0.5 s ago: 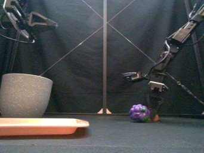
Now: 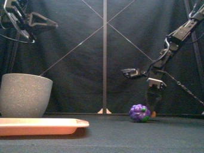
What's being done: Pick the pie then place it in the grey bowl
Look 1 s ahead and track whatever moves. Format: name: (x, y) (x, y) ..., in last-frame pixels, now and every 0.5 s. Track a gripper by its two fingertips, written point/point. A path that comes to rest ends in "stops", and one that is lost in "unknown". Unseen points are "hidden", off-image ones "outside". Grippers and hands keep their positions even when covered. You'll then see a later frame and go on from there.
orange toy pie slice: (150, 114) (114, 66) (79, 62)
right gripper: (149, 115)/(151, 114) (115, 66)/(120, 70) (78, 62)/(85, 68)

